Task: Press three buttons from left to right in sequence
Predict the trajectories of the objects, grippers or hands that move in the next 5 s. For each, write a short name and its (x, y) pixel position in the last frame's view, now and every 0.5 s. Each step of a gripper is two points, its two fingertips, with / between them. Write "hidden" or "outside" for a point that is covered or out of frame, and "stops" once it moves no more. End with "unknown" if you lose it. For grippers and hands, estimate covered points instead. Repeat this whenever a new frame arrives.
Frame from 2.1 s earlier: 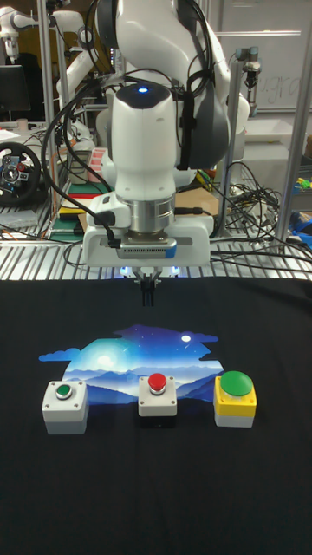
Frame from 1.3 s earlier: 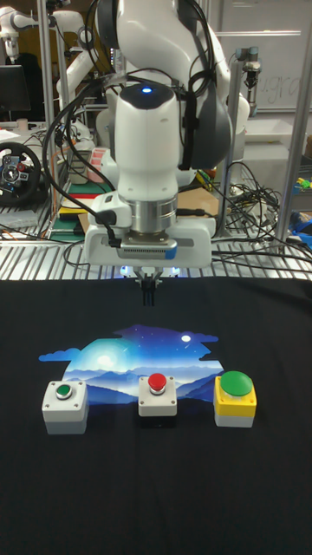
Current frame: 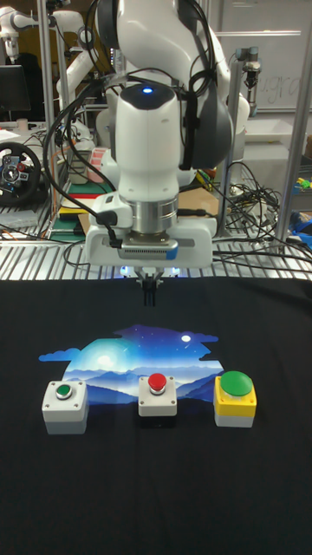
robot gripper: (147, 306)/(153, 306) (139, 313)/(145, 313) (130, 323)/(136, 323) (120, 333)/(126, 333) (103, 344)/(109, 344) (86, 356)/(92, 356) (78, 365)/(84, 365) (84, 369)/(90, 369) (87, 373)/(96, 373) (80, 372)/(103, 373) (74, 372)/(109, 373)

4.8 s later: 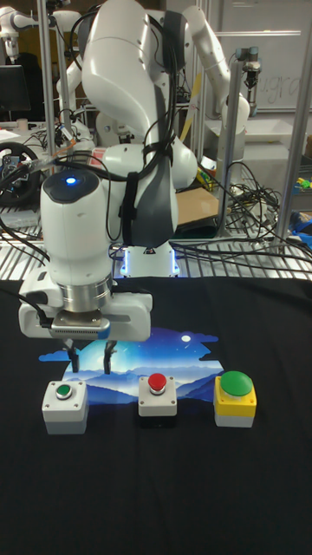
robot gripper: (76, 372)/(107, 374) (72, 373)/(113, 372) (69, 374)/(118, 371) (67, 372)/(120, 370) (67, 370)/(120, 370) (69, 372)/(120, 373) (69, 375)/(120, 377) (62, 387)/(113, 386) (61, 388)/(111, 388) stops

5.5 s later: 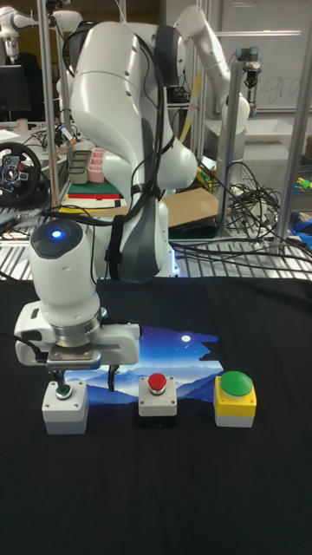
robot gripper: (62, 392)/(112, 391) (62, 392)/(111, 391) (62, 393)/(111, 392) (62, 393)/(111, 393) (58, 384)/(109, 384) (66, 379)/(118, 379) (82, 375)/(133, 375) (92, 373)/(143, 373) (97, 376)/(148, 376) (103, 378)/(153, 379) (106, 380)/(156, 381)

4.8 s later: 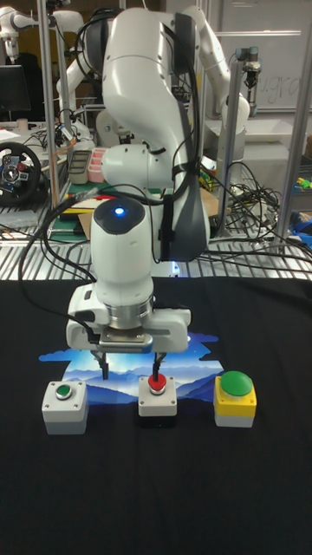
robot gripper: (106, 379)/(156, 381) (106, 381)/(156, 382) (107, 382)/(156, 383) (107, 382)/(156, 383) (107, 385)/(156, 386) (107, 387)/(156, 389) (113, 379)/(163, 380) (123, 364)/(174, 365) (137, 355)/(189, 357) (157, 355)/(209, 358) (178, 355)/(229, 358)

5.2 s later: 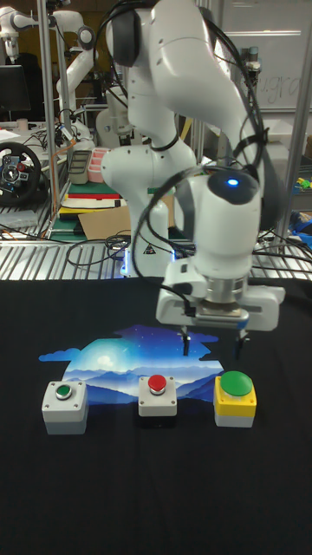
robot gripper: (186, 355)/(237, 358) (187, 361)/(238, 364) (188, 368)/(240, 369) (189, 374)/(241, 374) (190, 378)/(240, 378) (190, 381)/(240, 381) (189, 377)/(239, 377) (189, 374)/(238, 373) (190, 380)/(239, 380) (190, 382)/(239, 383) (190, 383)/(239, 385)

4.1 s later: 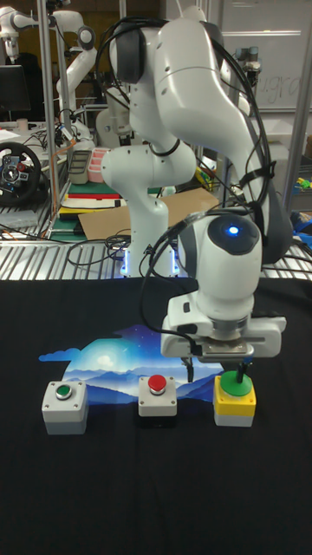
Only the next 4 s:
robot gripper: (191, 382)/(239, 382) (190, 382)/(239, 384) (189, 383)/(239, 385) (189, 384)/(238, 386) (189, 384)/(238, 387) (188, 385)/(238, 388) (187, 383)/(236, 386) (181, 367)/(232, 370) (177, 357)/(229, 361)

